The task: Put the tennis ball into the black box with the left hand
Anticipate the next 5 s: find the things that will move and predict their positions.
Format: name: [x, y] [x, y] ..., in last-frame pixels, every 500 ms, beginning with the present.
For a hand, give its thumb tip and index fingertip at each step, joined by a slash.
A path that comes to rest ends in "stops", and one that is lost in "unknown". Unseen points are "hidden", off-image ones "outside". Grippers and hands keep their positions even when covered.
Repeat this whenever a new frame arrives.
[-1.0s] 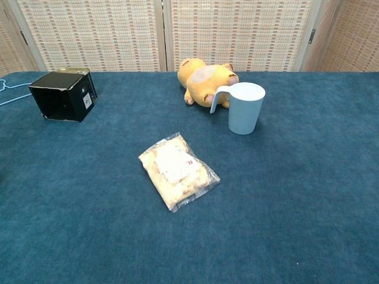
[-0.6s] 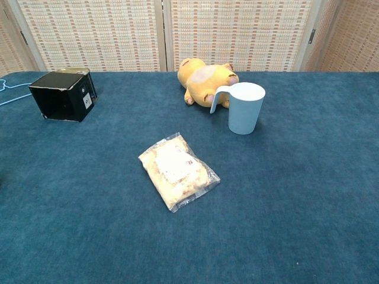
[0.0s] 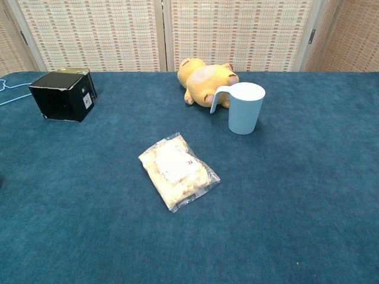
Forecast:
yellow tennis ball: hidden hidden hidden hidden hidden hidden hidden [2, 163] [8, 148] [22, 134] [31, 128]
left hand: outside outside outside outside outside outside outside outside [9, 176]/[5, 175] [26, 162]/[18, 162] [41, 152]/[31, 152]

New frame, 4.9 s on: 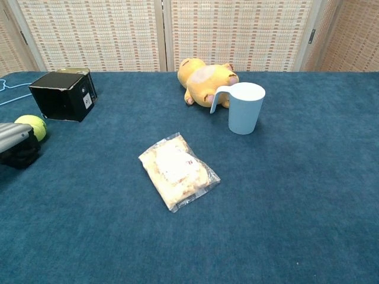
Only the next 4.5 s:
yellow tennis ball: [30, 128] [37, 122] [52, 111] [65, 101] [65, 101] [65, 102] stops
left hand: [40, 154]/[30, 154] [48, 142]/[38, 143] [53, 138]/[43, 140] [54, 132]/[43, 135] [54, 137]/[41, 140] [53, 135]/[39, 138] [56, 140]/[48, 135] [55, 147]/[63, 112] [42, 152]/[55, 109] [22, 158]/[37, 110]

